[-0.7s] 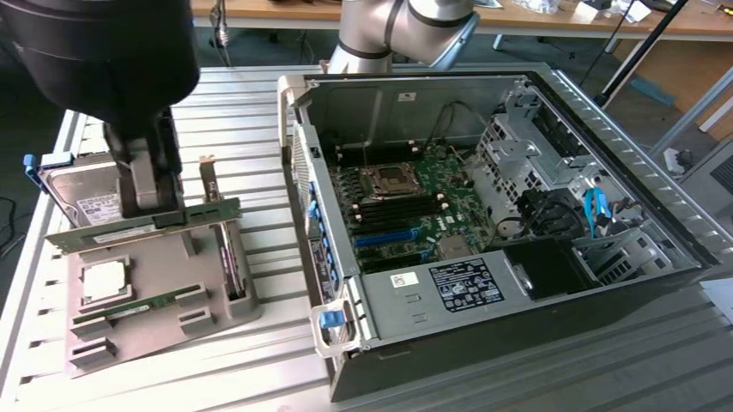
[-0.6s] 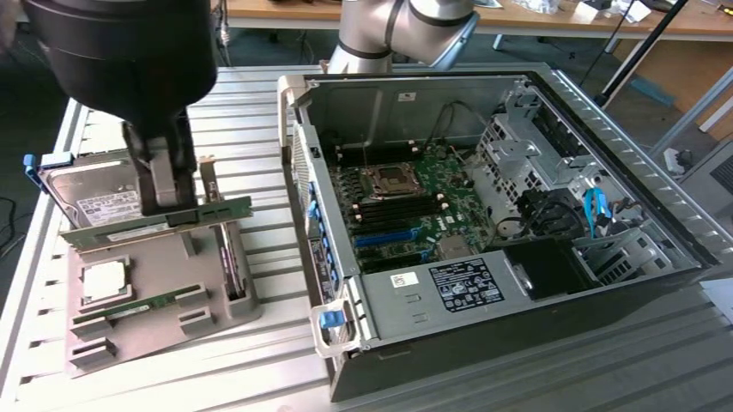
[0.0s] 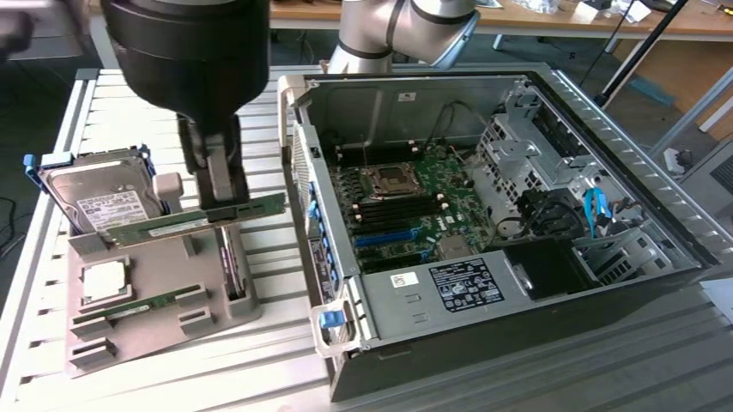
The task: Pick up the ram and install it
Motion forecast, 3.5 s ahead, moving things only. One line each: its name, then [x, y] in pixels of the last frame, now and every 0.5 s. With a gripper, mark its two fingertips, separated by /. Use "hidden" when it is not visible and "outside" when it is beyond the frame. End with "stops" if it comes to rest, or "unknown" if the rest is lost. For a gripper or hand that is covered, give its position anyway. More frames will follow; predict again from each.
green RAM stick: [197, 221] [239, 216] [276, 210] [303, 204] [331, 197] [358, 191] [380, 185] [395, 179]
gripper: [225, 205]/[226, 208] [267, 199]/[268, 202] [295, 196]/[296, 199] [324, 193]/[325, 195] [355, 187]/[356, 190] [376, 178]/[377, 181] [393, 171]/[394, 173] [409, 164]/[410, 167]

